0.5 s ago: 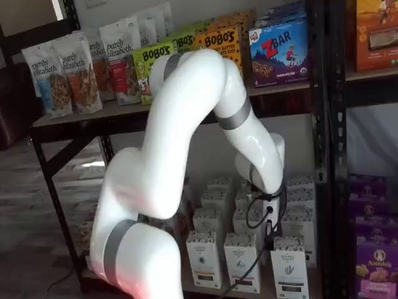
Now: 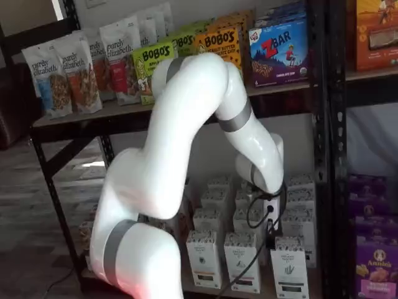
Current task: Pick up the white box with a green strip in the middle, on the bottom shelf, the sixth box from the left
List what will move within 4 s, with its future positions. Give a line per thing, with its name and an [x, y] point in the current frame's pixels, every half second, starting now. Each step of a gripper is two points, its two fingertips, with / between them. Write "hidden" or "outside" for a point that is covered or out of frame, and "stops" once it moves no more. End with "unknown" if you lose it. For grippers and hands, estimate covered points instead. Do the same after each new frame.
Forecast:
white box with green strip: [290, 269] [290, 269] [290, 269] [290, 269] [290, 269] [290, 268] [286, 269] [279, 272] [272, 275]
gripper: [270, 242]/[272, 220] [278, 247]/[279, 225] [285, 253]/[285, 231] [289, 256]/[289, 235] [288, 256]/[288, 238] [287, 254]/[288, 239] [287, 253]/[287, 241] [280, 256]/[281, 243] [268, 260]/[269, 245]

